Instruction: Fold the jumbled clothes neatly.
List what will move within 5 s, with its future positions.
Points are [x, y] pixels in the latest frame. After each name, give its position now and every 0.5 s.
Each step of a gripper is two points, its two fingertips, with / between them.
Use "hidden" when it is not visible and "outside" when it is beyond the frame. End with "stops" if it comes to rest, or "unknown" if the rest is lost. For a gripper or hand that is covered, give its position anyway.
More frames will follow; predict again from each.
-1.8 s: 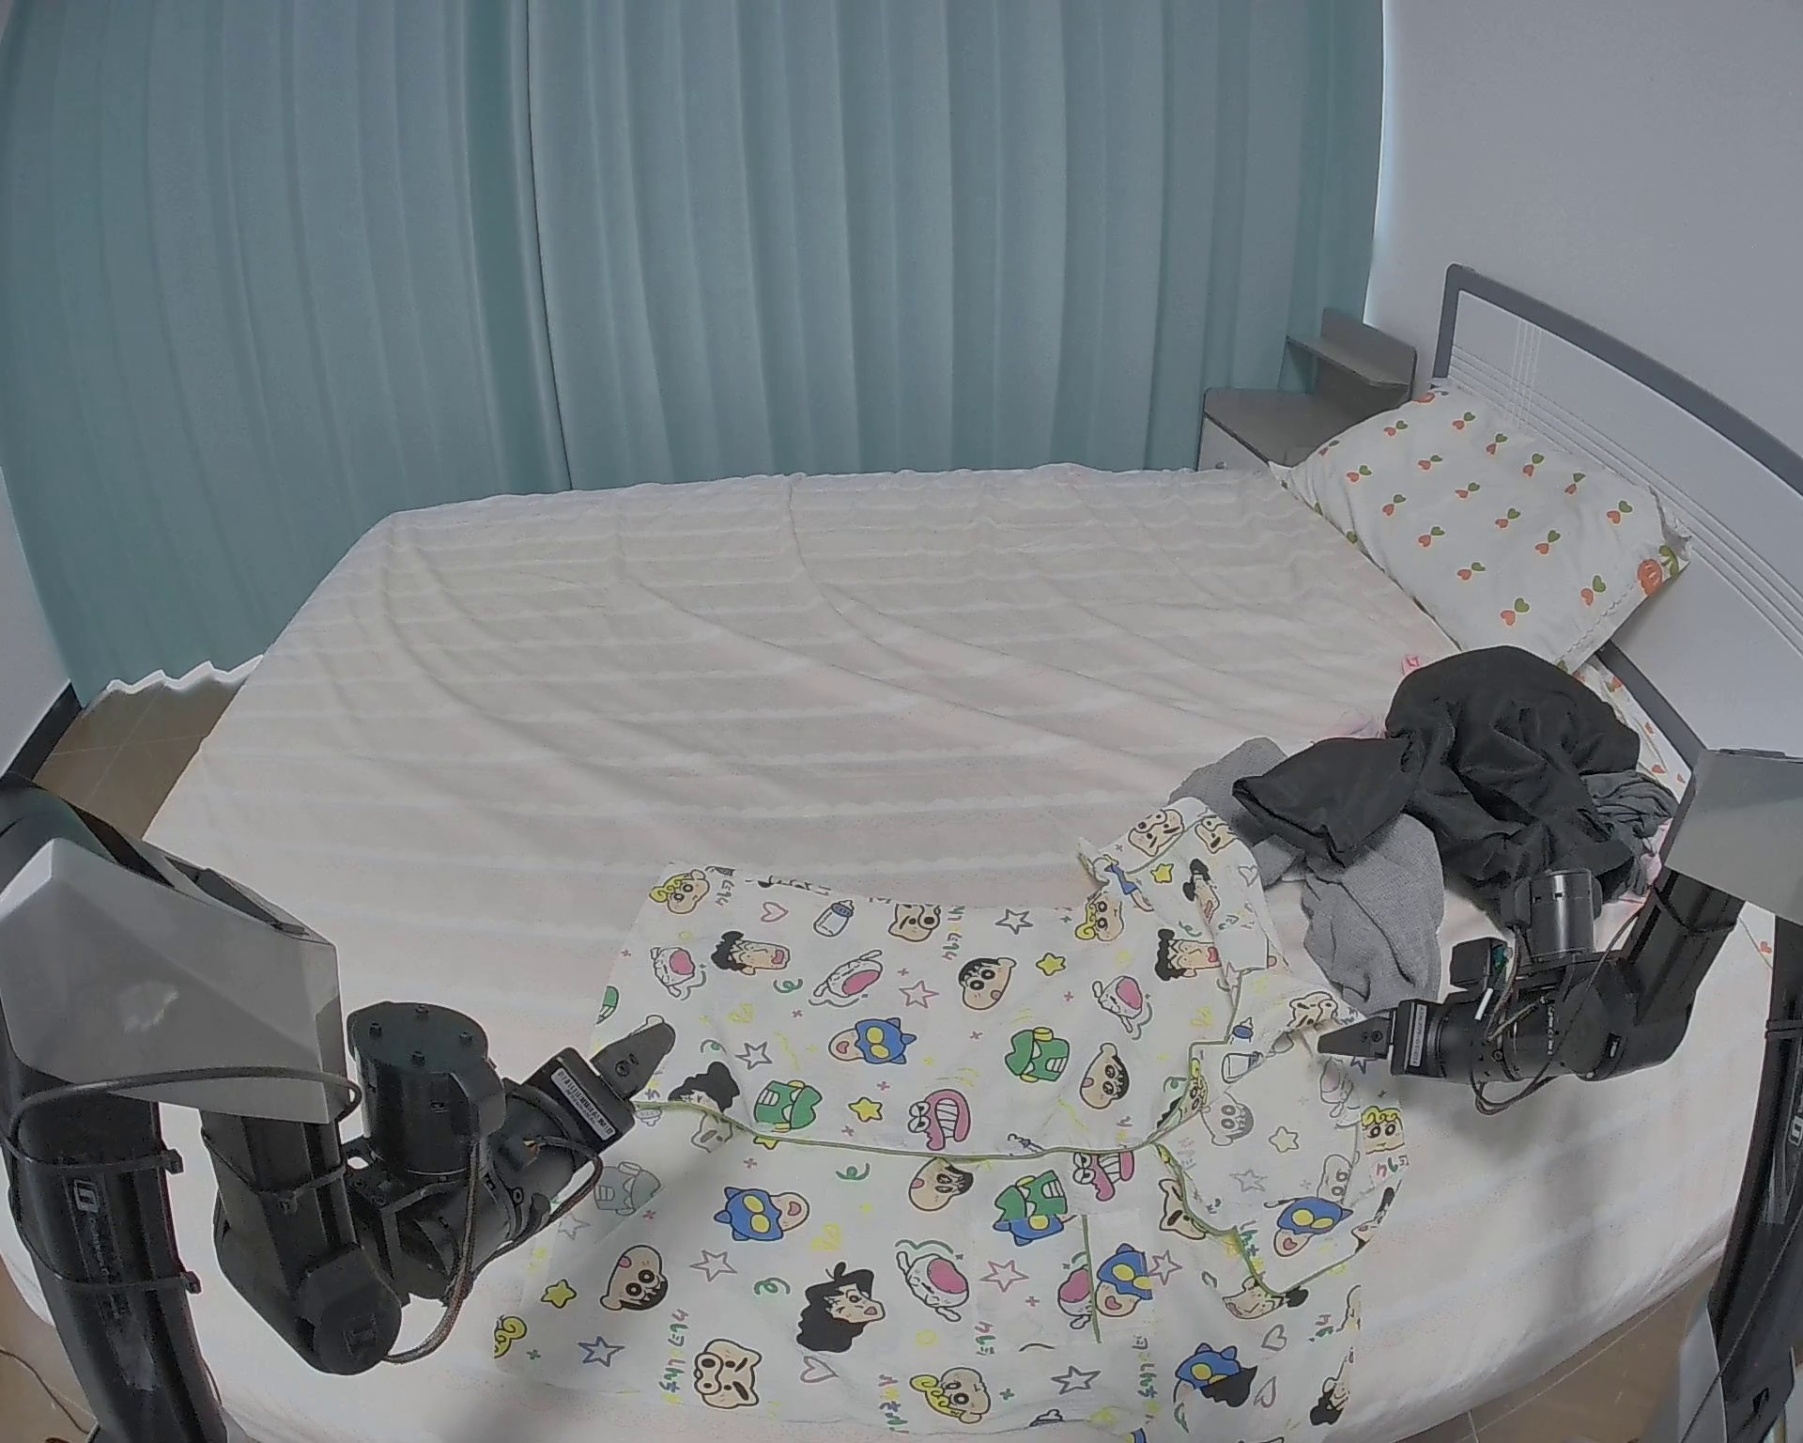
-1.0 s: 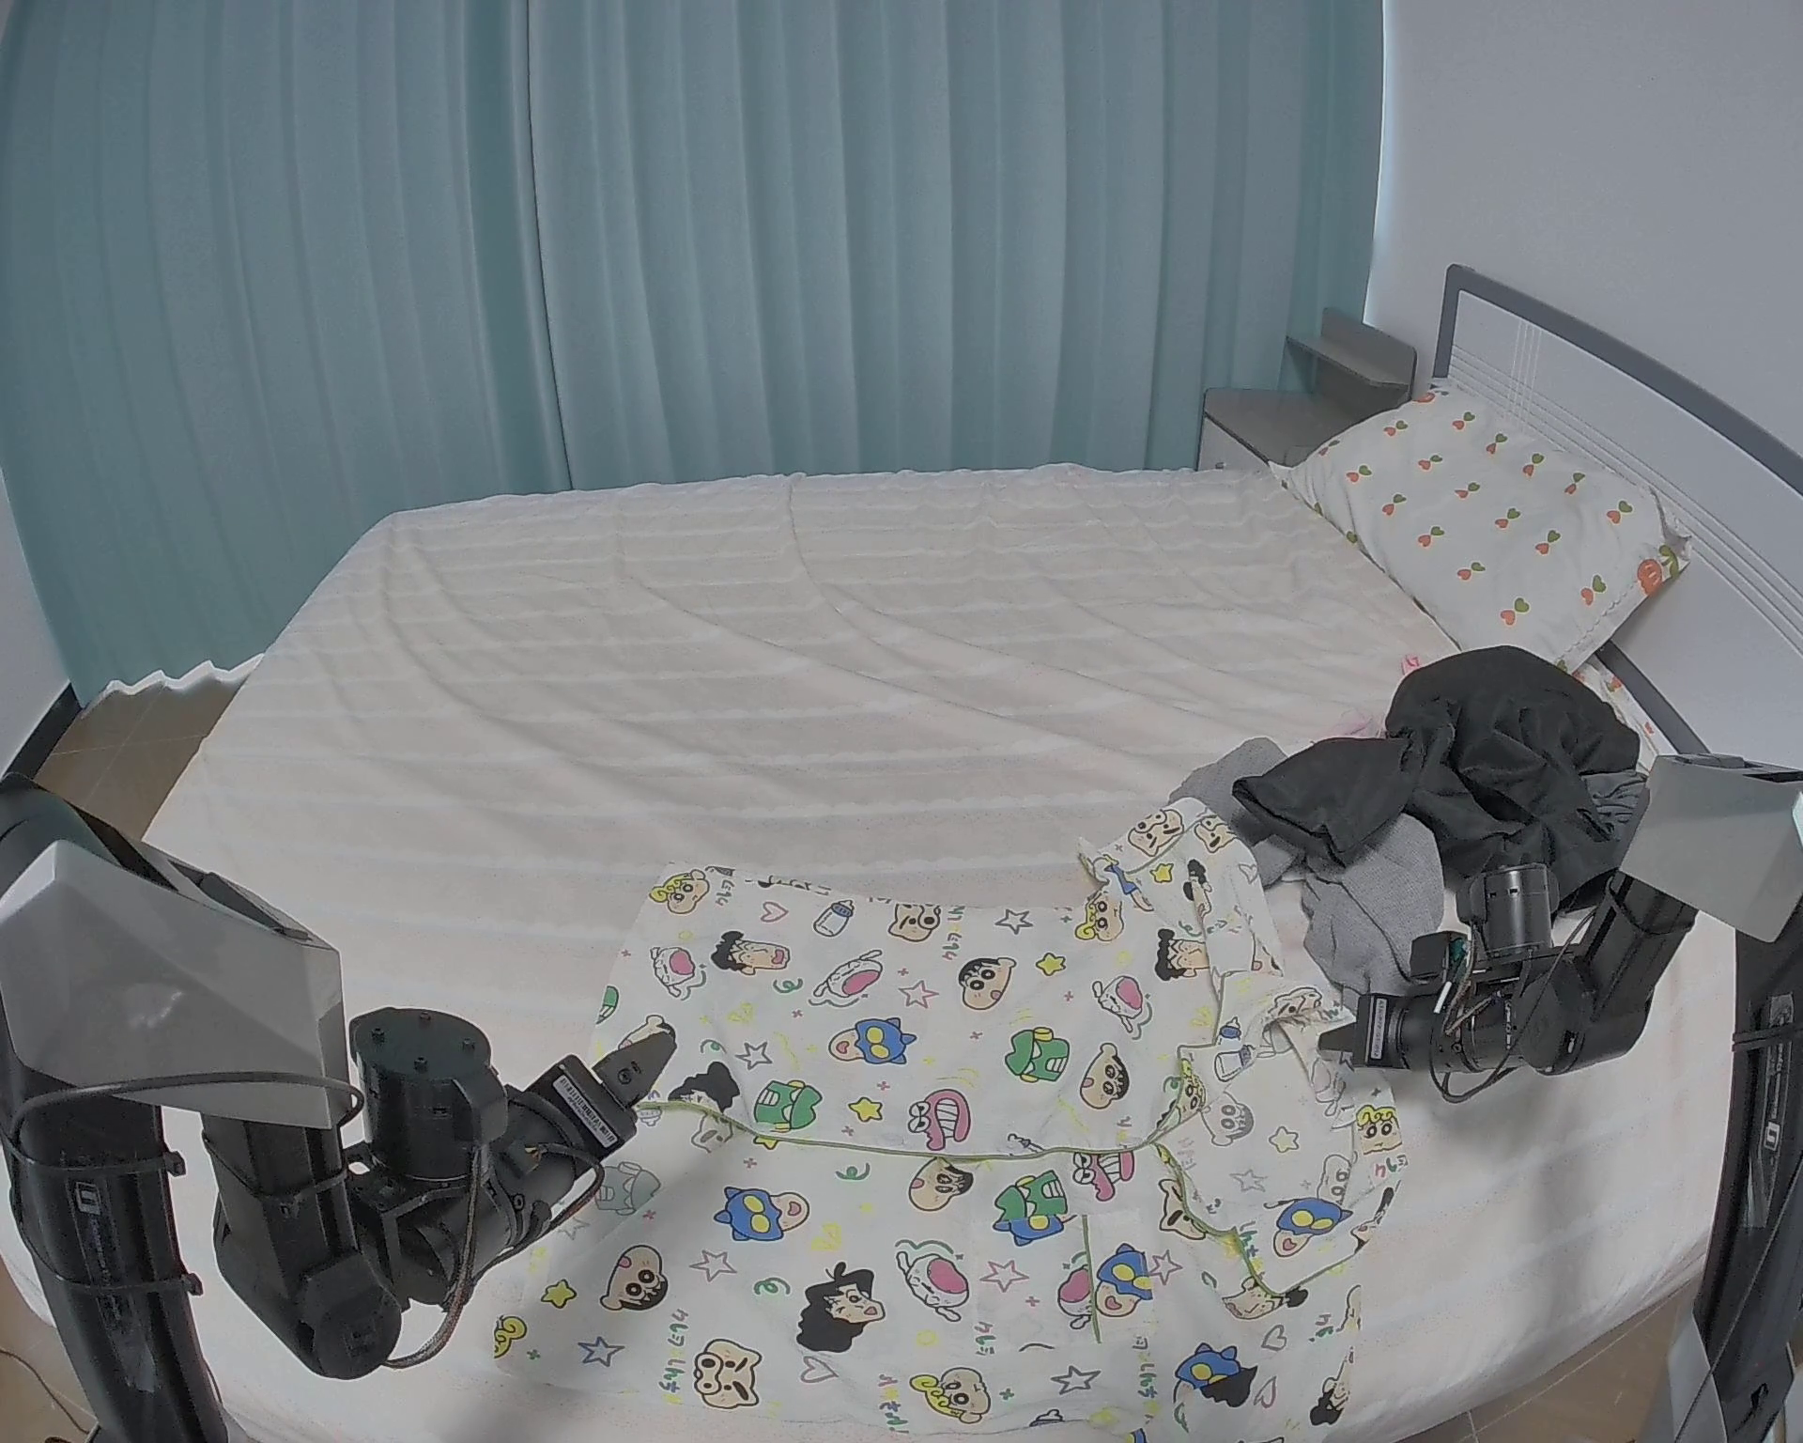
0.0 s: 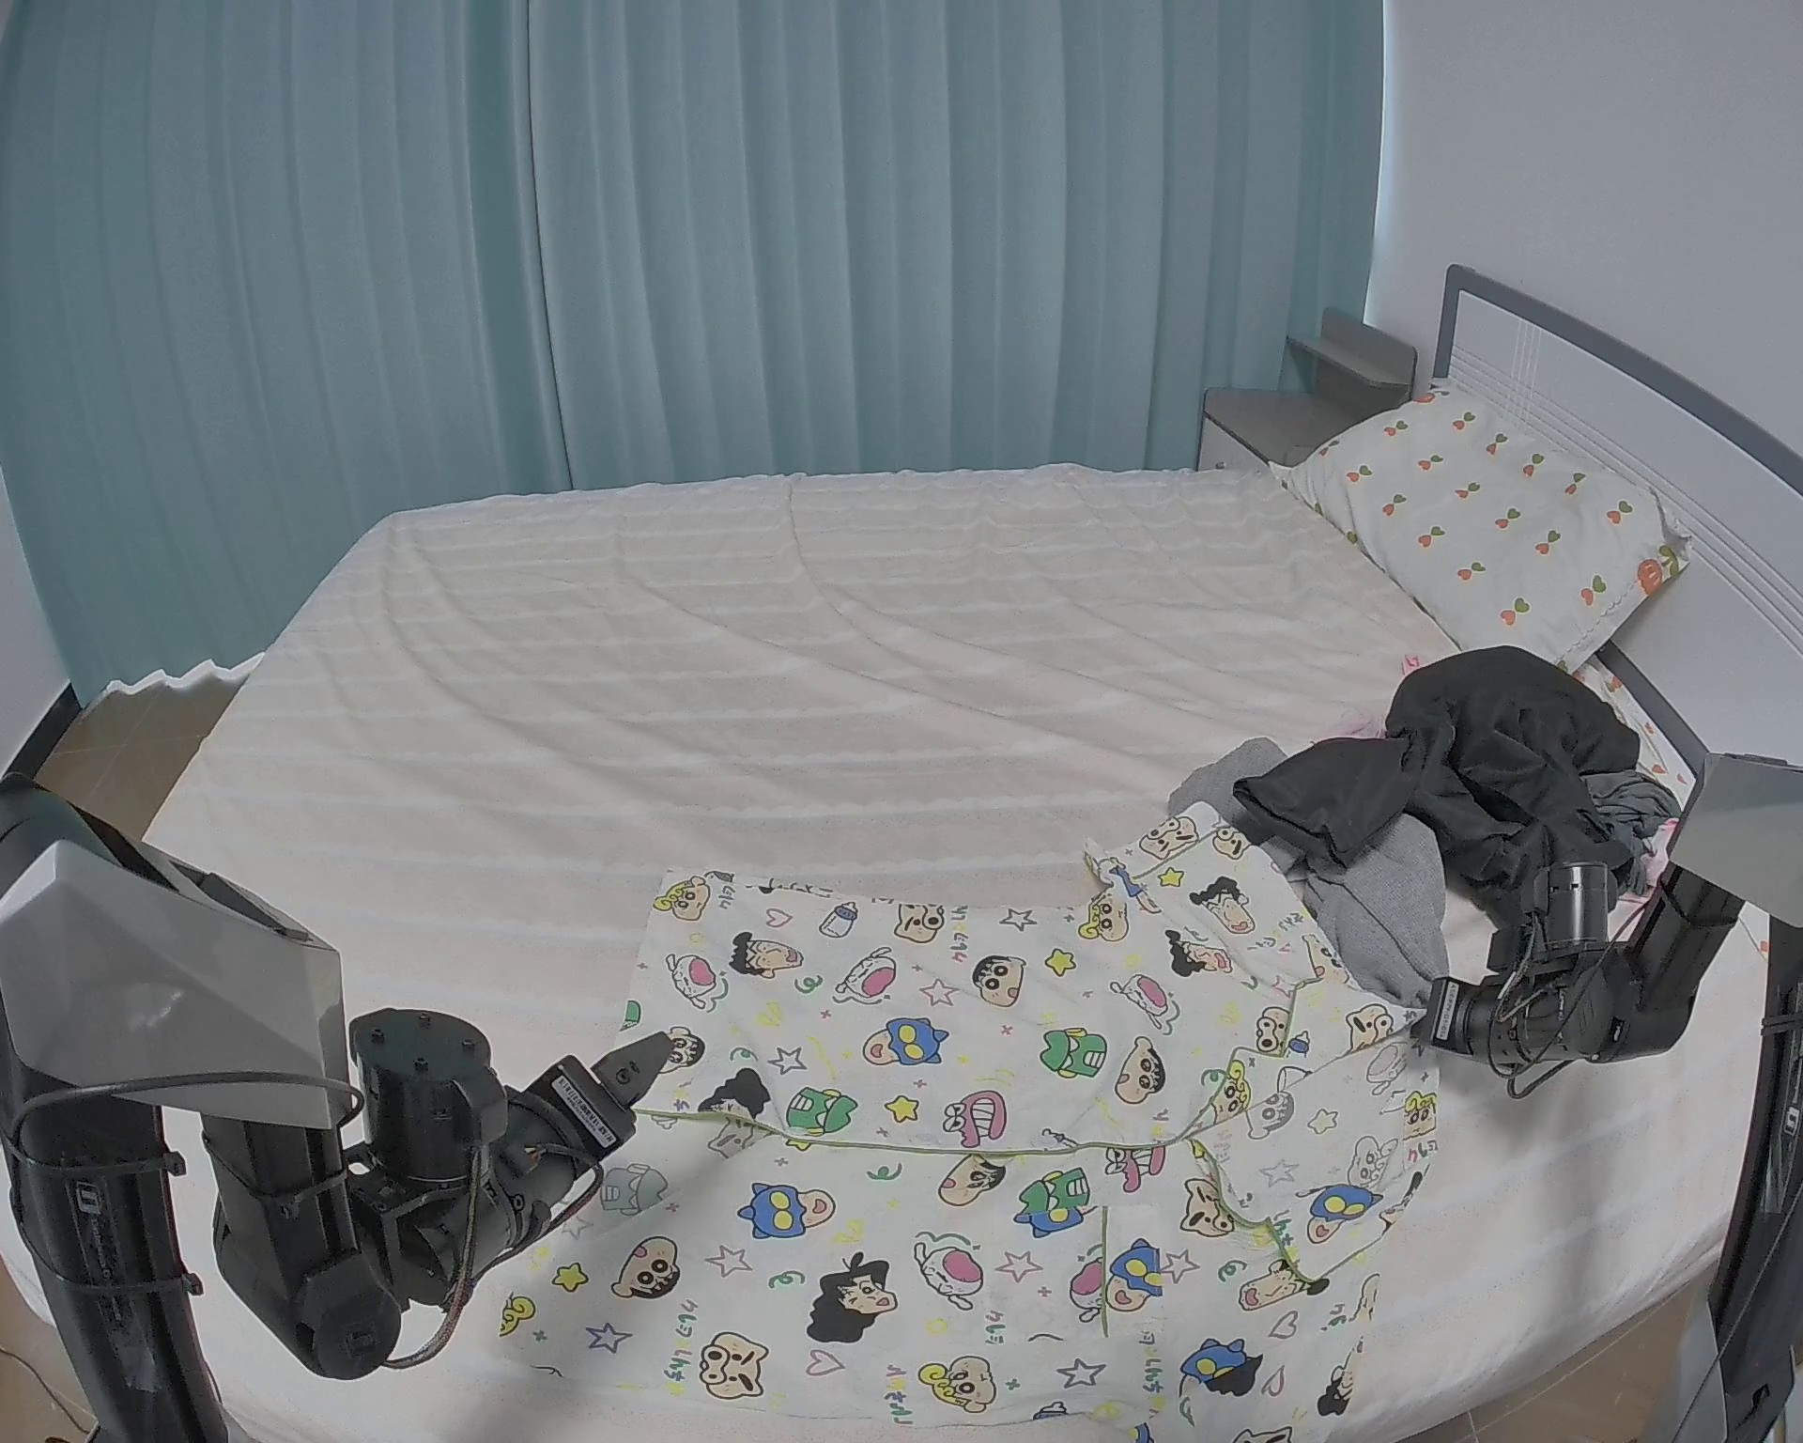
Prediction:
white cartoon-print pajama shirt: [1000, 1153] [999, 1147] [997, 1141] [999, 1084] [1000, 1037] stops
robot's left gripper: [568, 1118]/[660, 1045] [574, 1156]/[666, 1088] [577, 1194]/[665, 1123] [581, 1205]/[669, 1134] [588, 1211]/[675, 1141] [589, 1212]/[677, 1143] [588, 1213]/[677, 1144] [588, 1212]/[676, 1143] [585, 1215]/[675, 1147] [565, 1216]/[665, 1161] [555, 1104]/[652, 1051]
robot's right gripper: [1421, 1027]/[1424, 1028] [1395, 1005]/[1476, 1037] [1376, 1092]/[1470, 1126] [1310, 1211]/[1413, 1234] [1257, 1250]/[1361, 1248] [1230, 1253]/[1332, 1241] [1212, 1275]/[1316, 1257] [1241, 1276]/[1273, 1269] [1294, 1285]/[1298, 1283] [1347, 1310]/[1352, 1309] [1294, 1263]/[1369, 1255]

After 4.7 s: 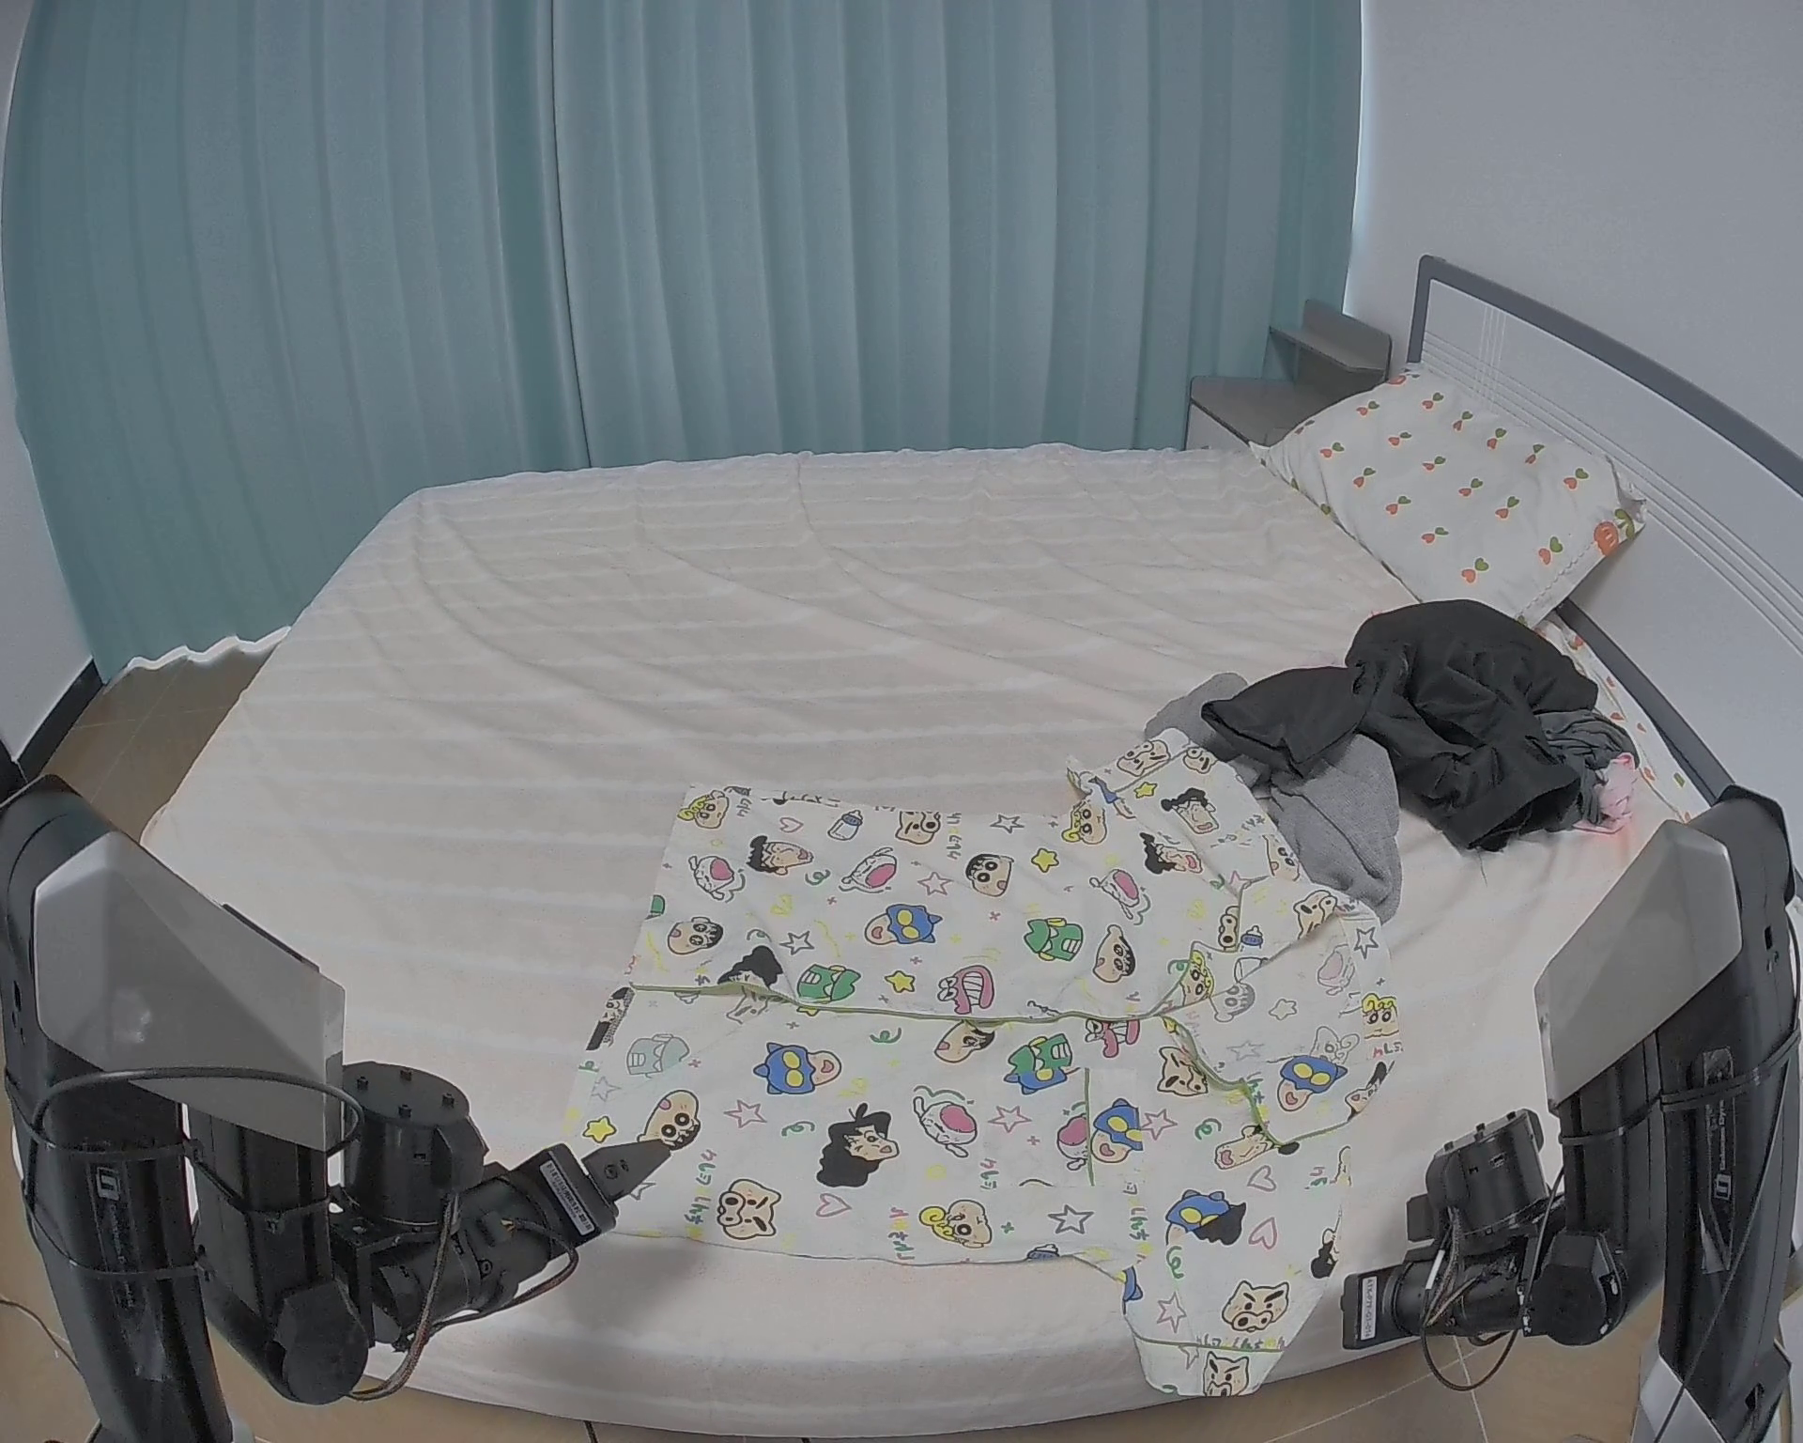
robot's left gripper: [557, 1202]/[654, 1144] [554, 1085]/[650, 1033] [569, 1083]/[662, 1027] [632, 1099]/[741, 1061] [712, 1160]/[835, 1139] [702, 1181]/[832, 1168] [675, 1205]/[802, 1179] [645, 1147]/[761, 1092] [557, 1122]/[658, 1054] [588, 1164]/[686, 1096] [634, 1147]/[650, 1135]
robot's right gripper: [1348, 1299]/[1353, 1298] [1261, 1221]/[1370, 1229] [1264, 1173]/[1371, 1192] stops

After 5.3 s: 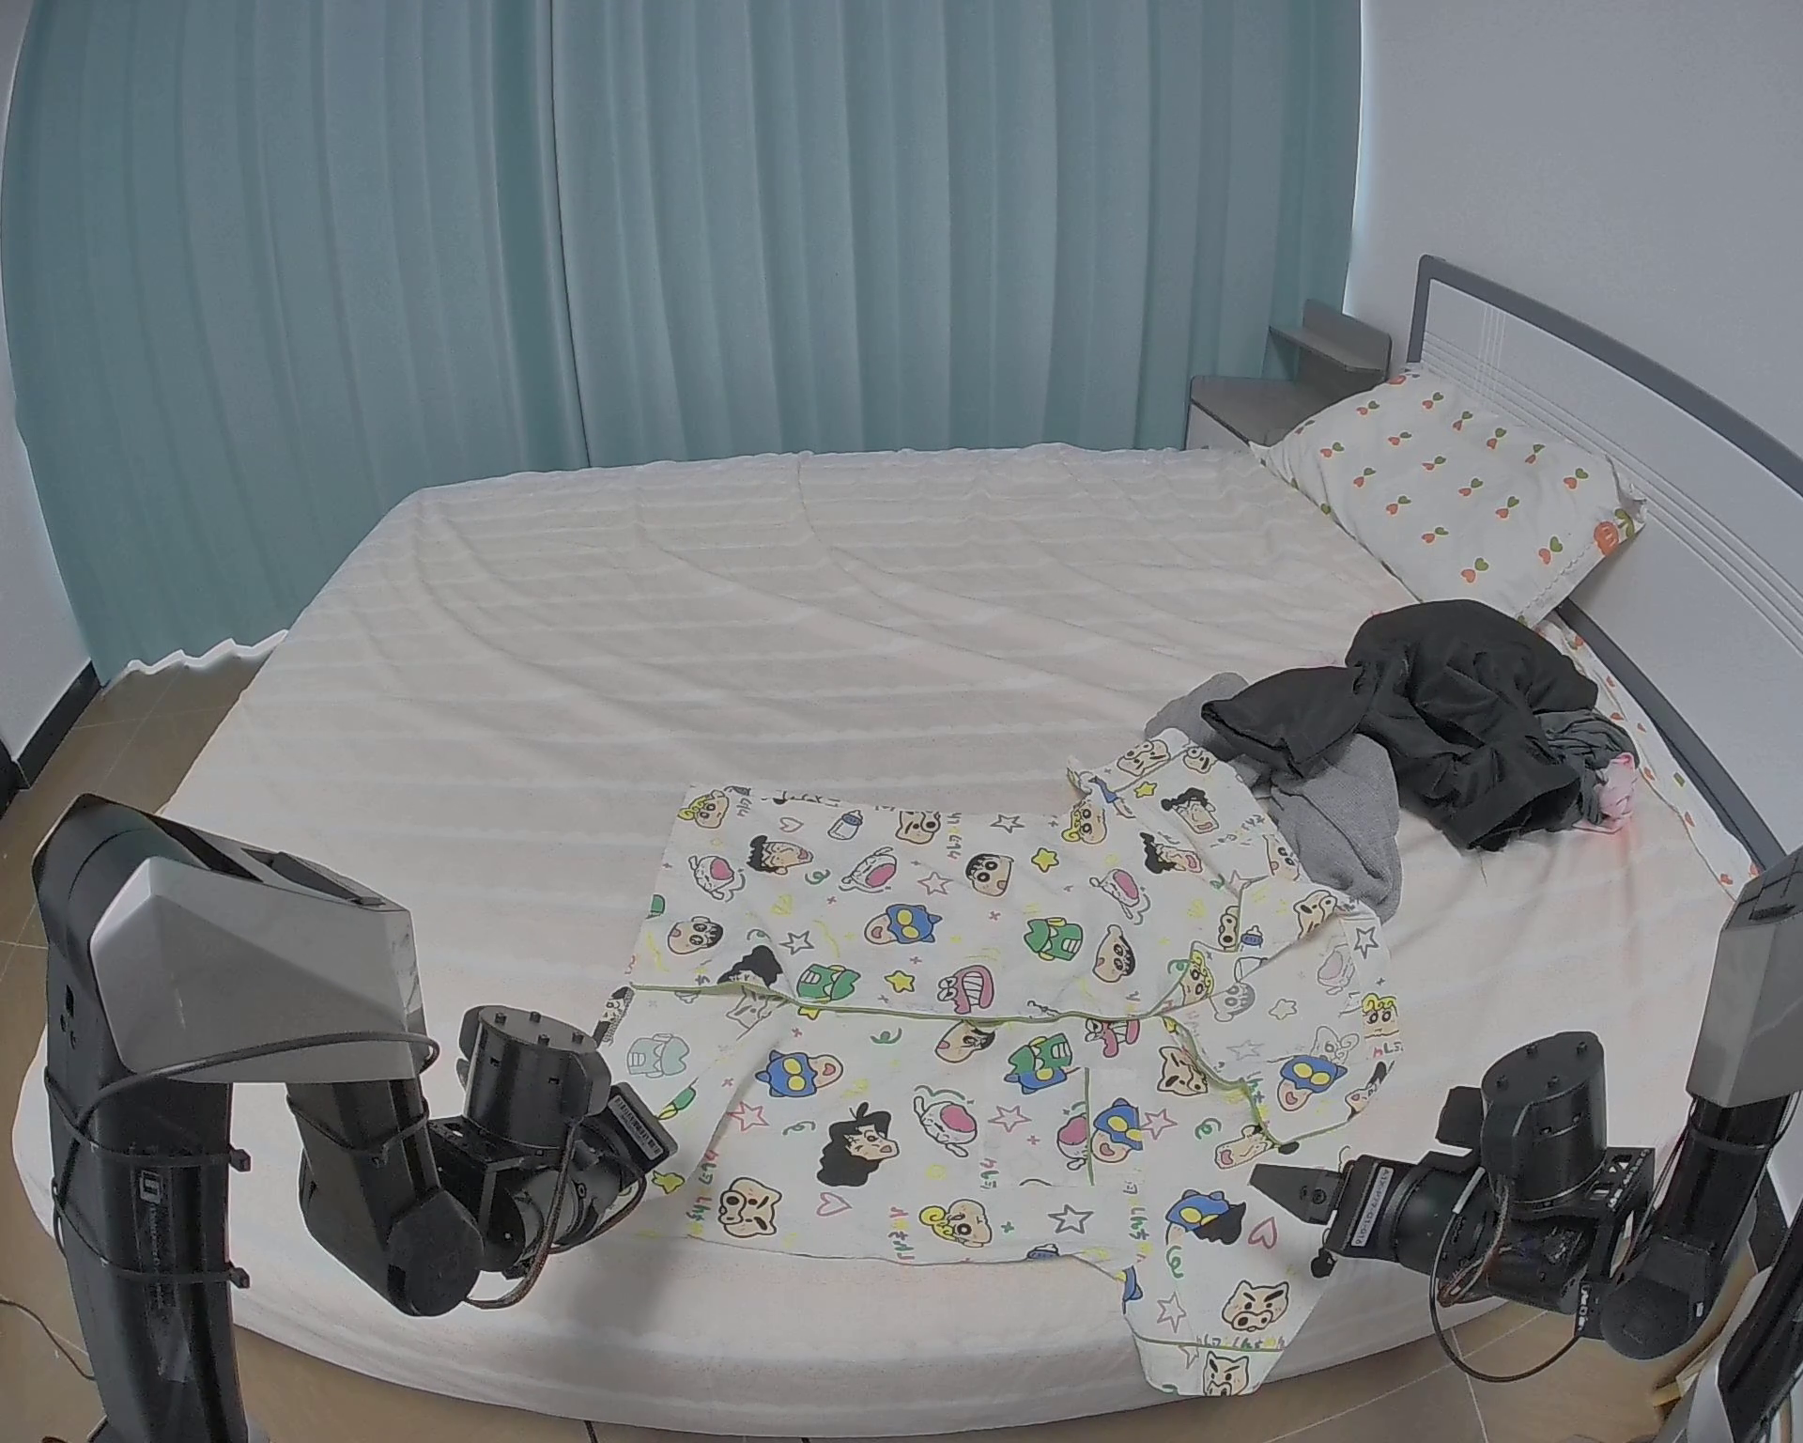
white cartoon-print pajama shirt: [1003, 1040] [1003, 1040] [1003, 1040] [1003, 1040] [1003, 1040] [1003, 1040] [1002, 1039] [1000, 1037] [1001, 1030] [1003, 1012] [1005, 994]
robot's left gripper: [633, 1133]/[637, 1130] [573, 1033]/[577, 1029] [520, 1004]/[524, 1000] [566, 1031]/[580, 1021] [562, 1050]/[662, 1007] [591, 1060]/[696, 1029] [620, 1040]/[626, 1038] [611, 976]/[616, 974] [534, 1002]/[634, 963] [524, 1100]/[624, 1058] [526, 1142]/[631, 1106]

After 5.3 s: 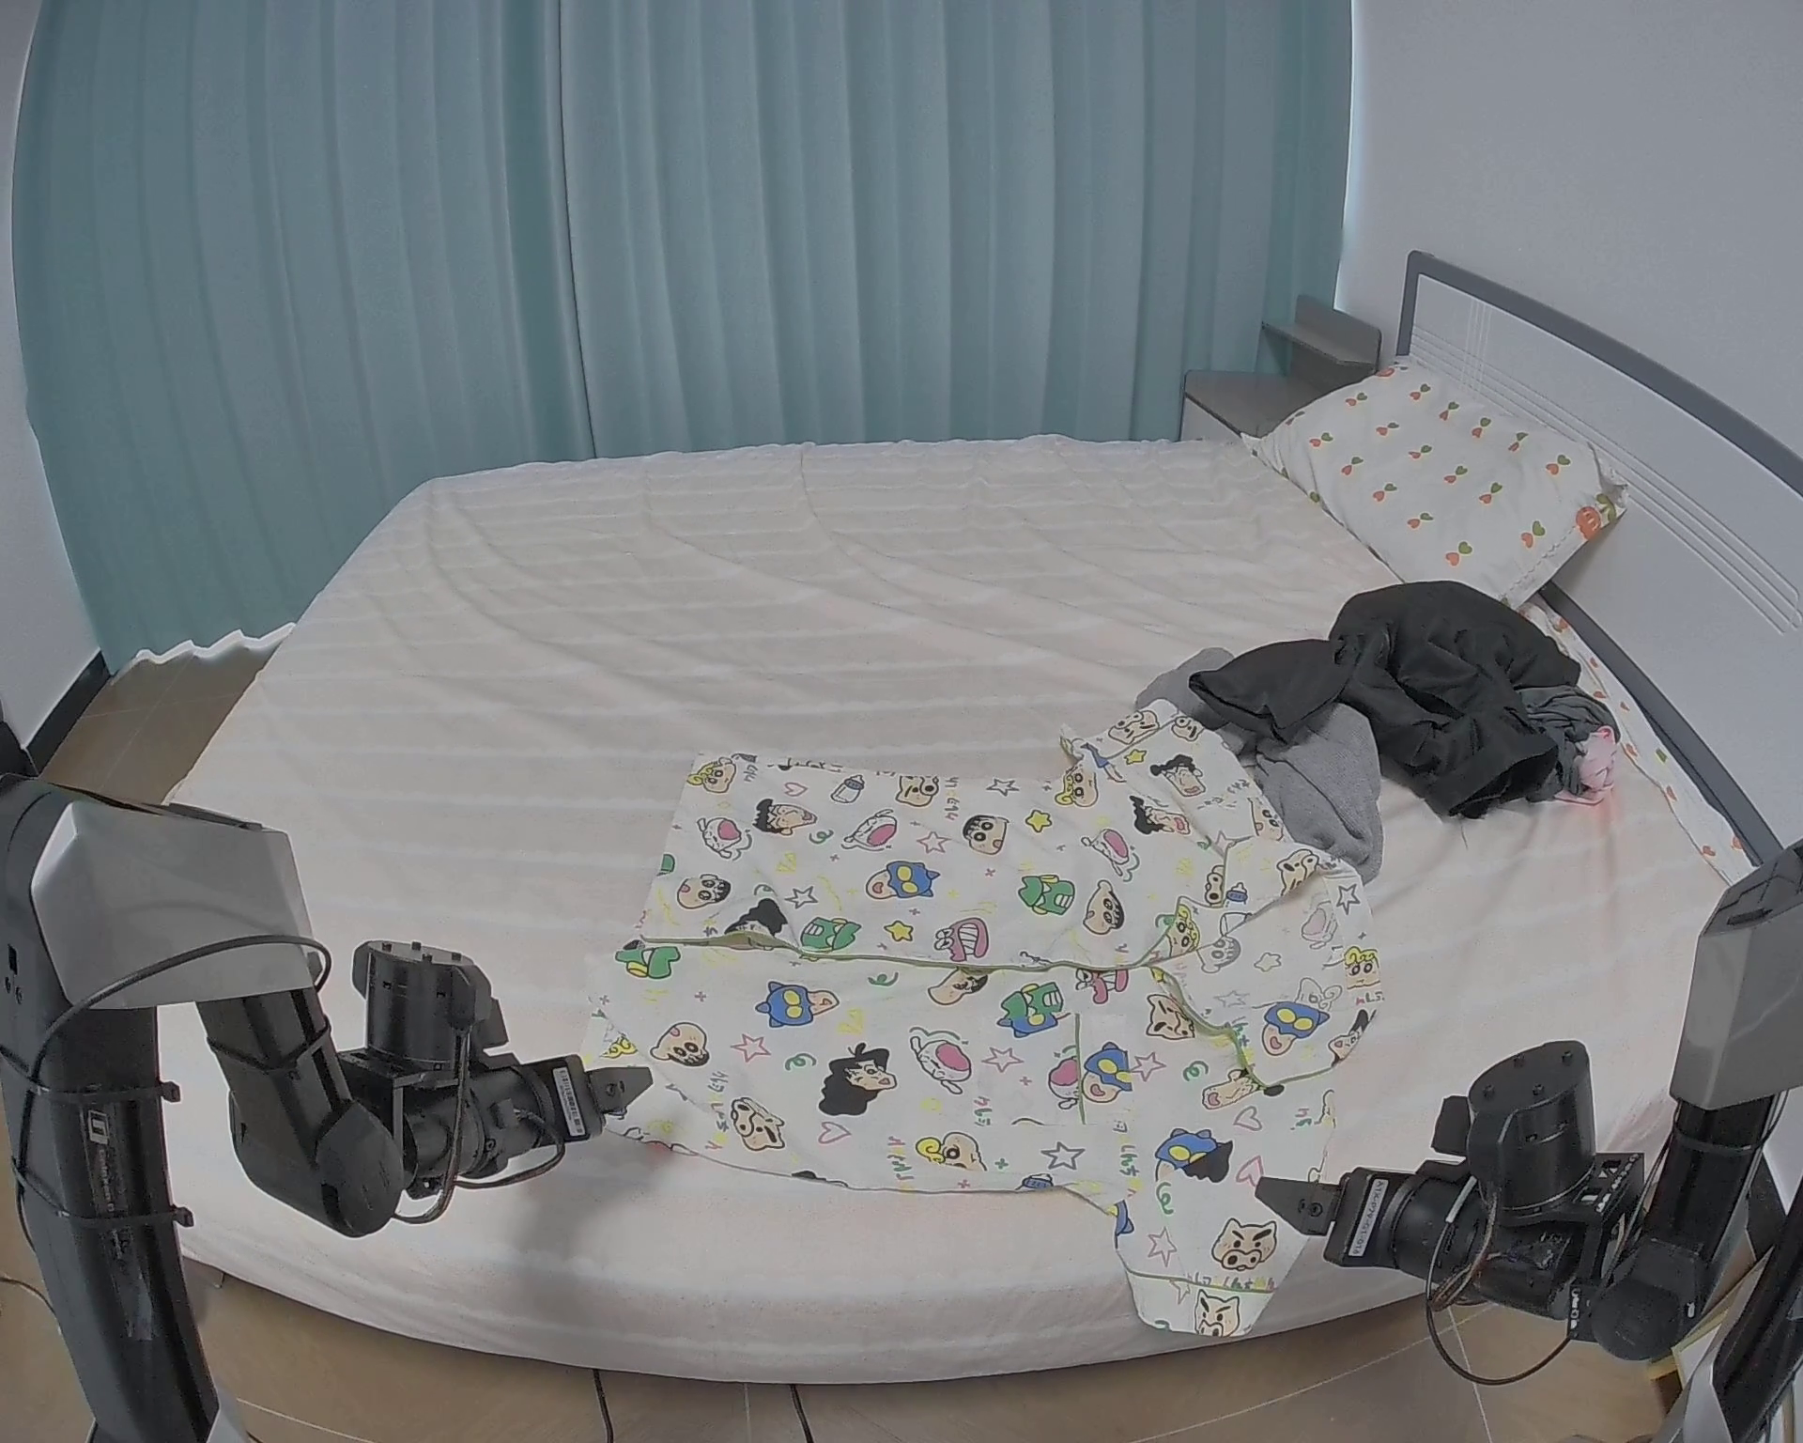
robot's left gripper: [536, 1088]/[644, 1069] [572, 1074]/[677, 1086] [579, 1081]/[662, 1095] [605, 1127]/[610, 1128] [567, 1149]/[571, 1150] [507, 1143]/[609, 1163] [532, 1143]/[643, 1134] [564, 1137]/[677, 1131] [616, 1133]/[621, 1133] [586, 1109]/[591, 1109] [575, 1125]/[581, 1124]
robot's right gripper: [1266, 1183]/[1378, 1193] [1252, 1196]/[1368, 1198] [1247, 1203]/[1364, 1204] [1256, 1206]/[1371, 1209] [1250, 1178]/[1362, 1182] [1246, 1200]/[1357, 1203] [1243, 1203]/[1354, 1206] [1242, 1202]/[1353, 1205] [1239, 1208]/[1345, 1213] [1225, 1225]/[1327, 1221] [1212, 1196]/[1308, 1194]

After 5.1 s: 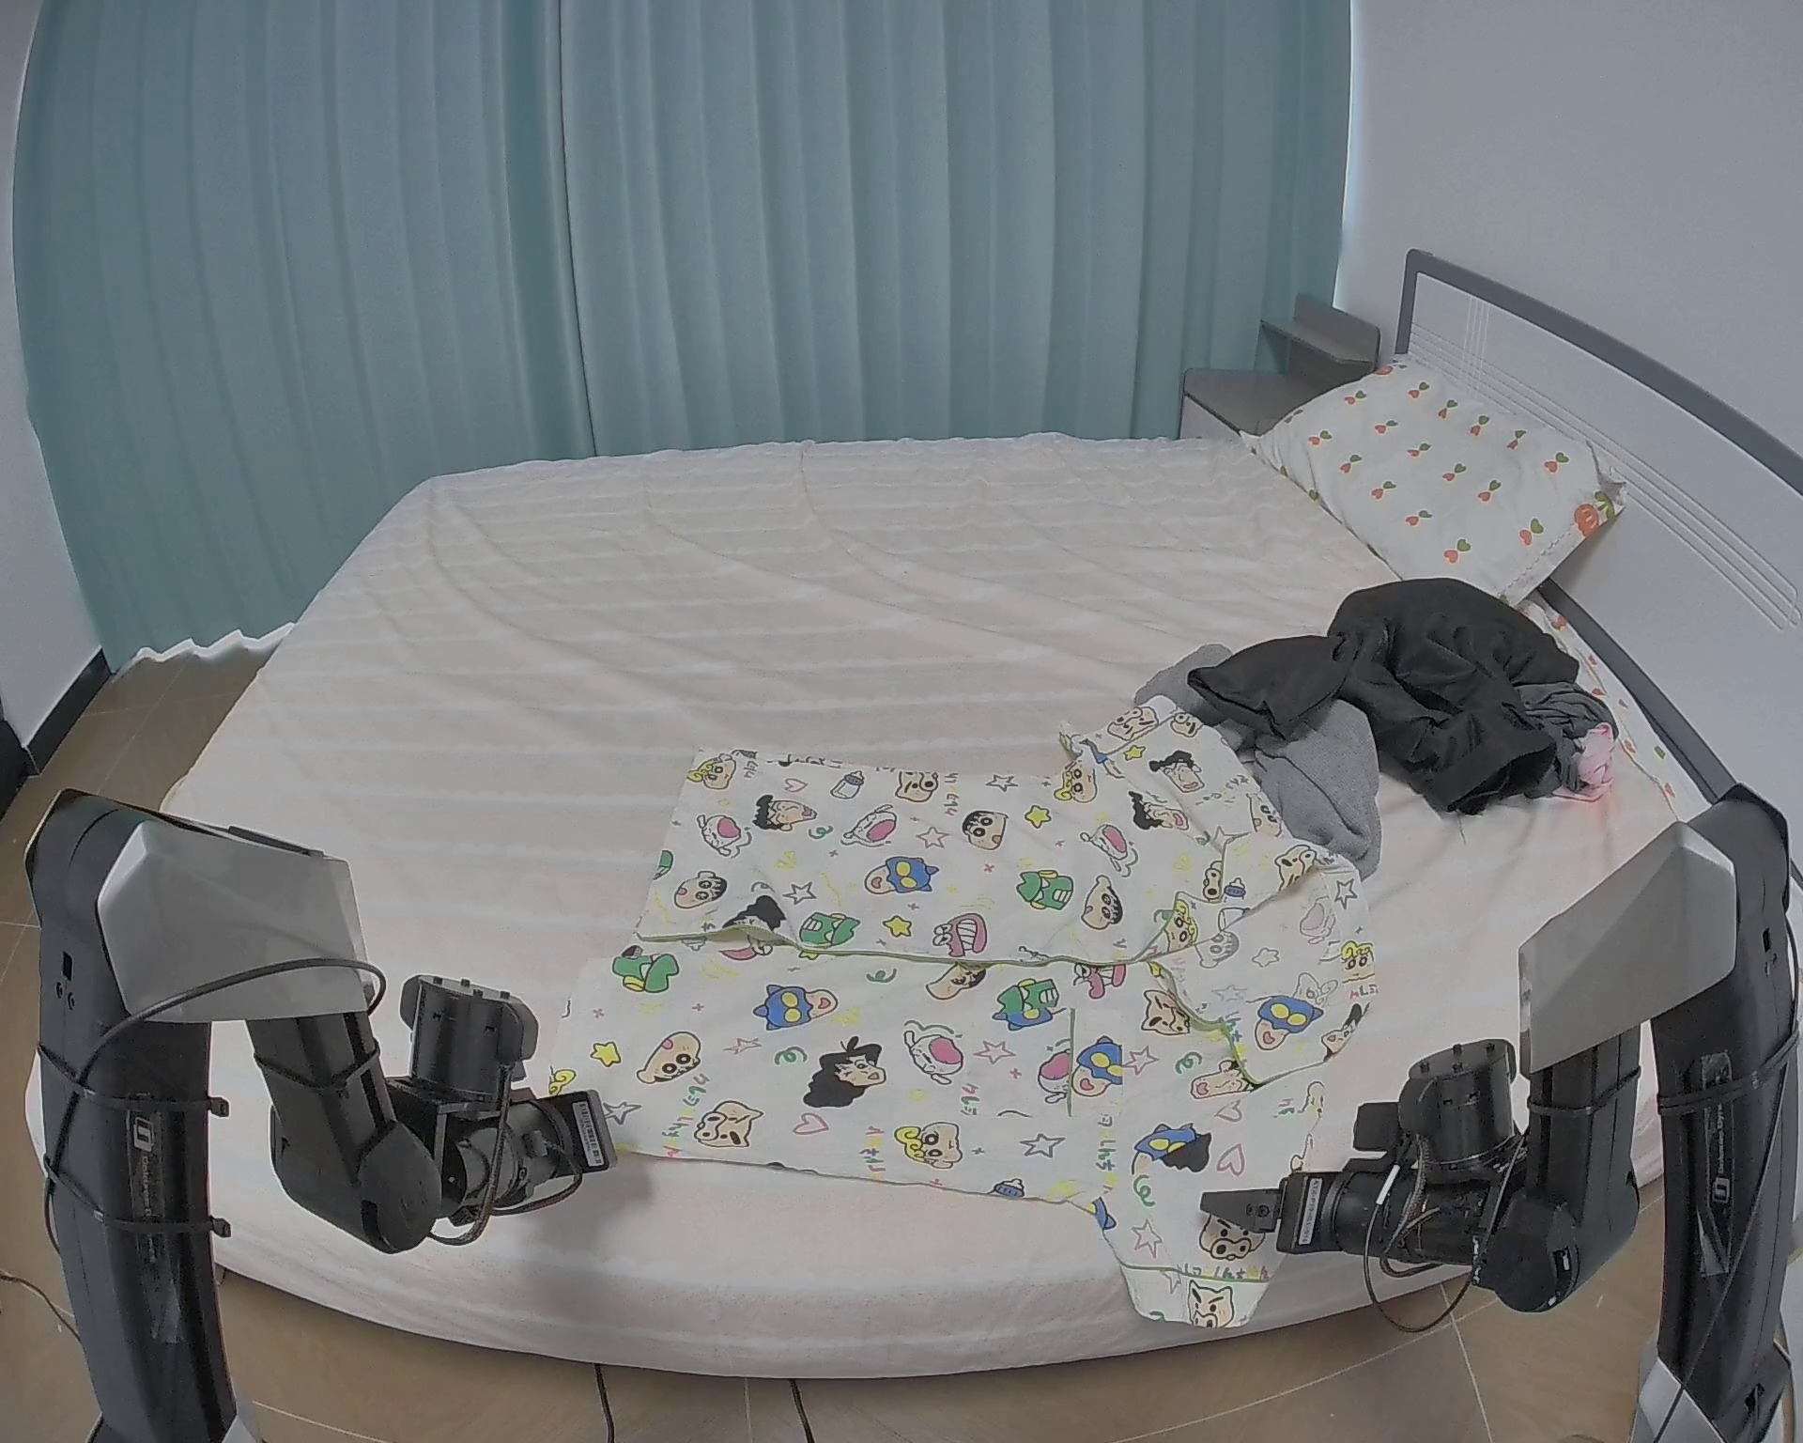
white cartoon-print pajama shirt: [992, 986] [992, 986] [992, 986] [992, 986] [992, 986] [989, 991] [987, 1003] [985, 1016] [983, 1029] [1000, 1009] [1003, 978]
robot's left gripper: [575, 1125]/[581, 1124] [579, 1124]/[585, 1123] [581, 1126]/[586, 1125] [587, 1131]/[593, 1130] [585, 1144]/[591, 1143] [580, 1164]/[586, 1163] [575, 1205]/[581, 1205] [575, 1265]/[581, 1265] [586, 1233]/[592, 1233] [615, 1120]/[621, 1120] [632, 1036]/[638, 1034]
robot's right gripper: [1212, 1196]/[1307, 1196] [1221, 1187]/[1312, 1182] [1231, 1205]/[1316, 1176] [1202, 1207]/[1284, 1176] [1244, 1165]/[1247, 1163] [1265, 1183]/[1268, 1182] [1284, 1186]/[1288, 1185] [1292, 1209]/[1295, 1208] [1289, 1194]/[1292, 1192] [1300, 1096]/[1303, 1095] [1310, 1007]/[1312, 1007]

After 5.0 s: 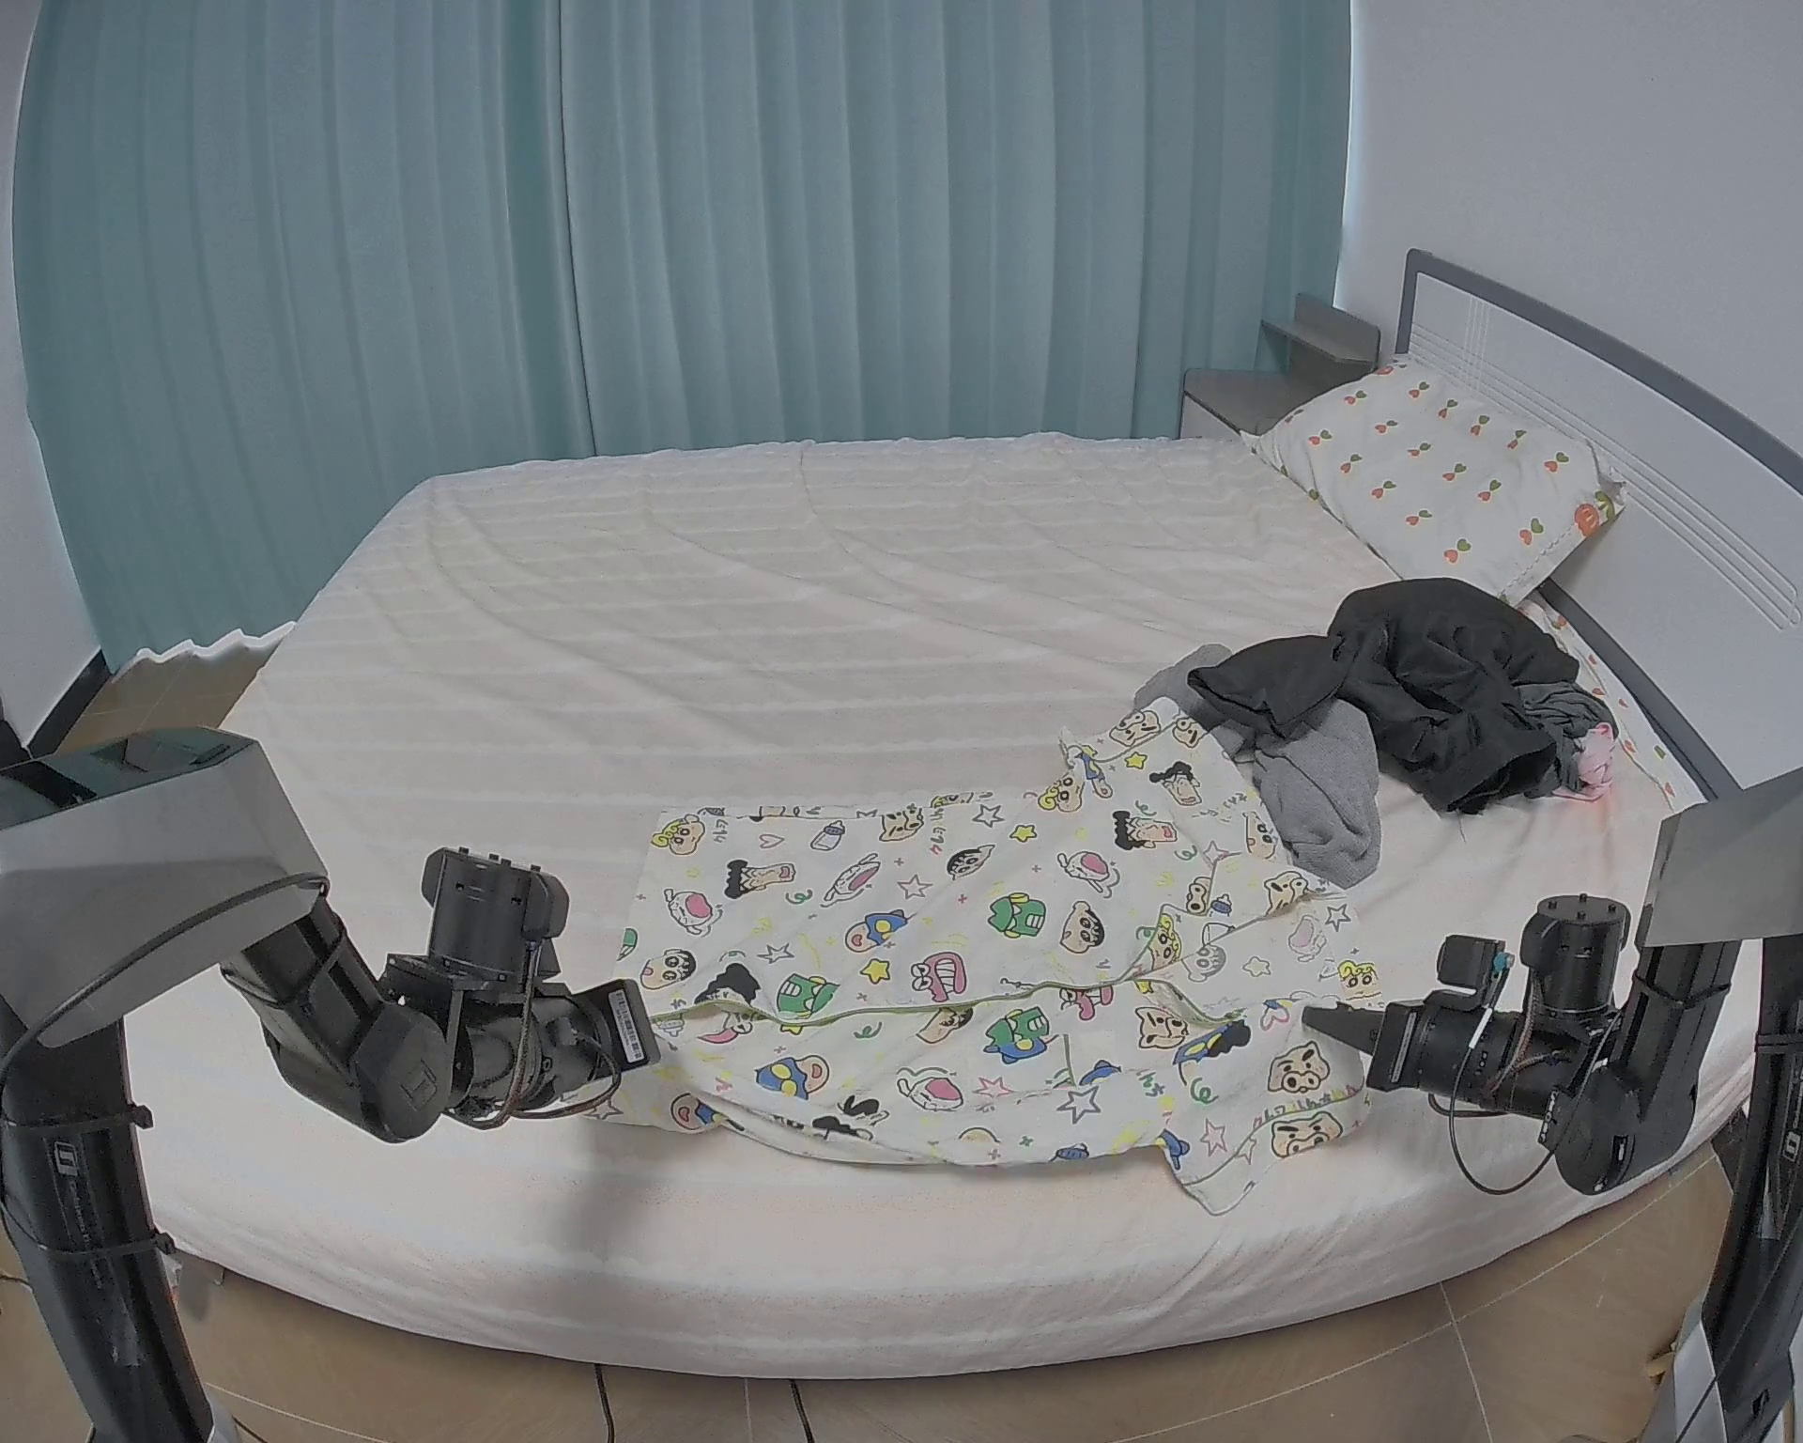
white cartoon-print pajama shirt: [1003, 978] [1000, 953] [1006, 966] [1012, 979] [1018, 990] [1020, 999] [1020, 1025] [1019, 1019] stops
robot's left gripper: [632, 1036]/[638, 1034] [635, 1000]/[640, 996] [623, 1010]/[629, 1006] [619, 1022]/[624, 1019] [625, 1017]/[630, 1014] [631, 1031]/[636, 1028] [635, 1029]/[640, 1026] [654, 1027]/[659, 1024] stops
robot's right gripper: [1310, 1007]/[1312, 1007] [1323, 968]/[1326, 968] [1338, 978]/[1340, 978] [1347, 1003]/[1350, 1003] [1358, 1010]/[1360, 1011] [1366, 1028]/[1369, 1028] [1371, 1023]/[1373, 1023] [1348, 986]/[1351, 987] [1332, 968]/[1335, 968] [1321, 961]/[1323, 962] [1315, 964]/[1318, 965]

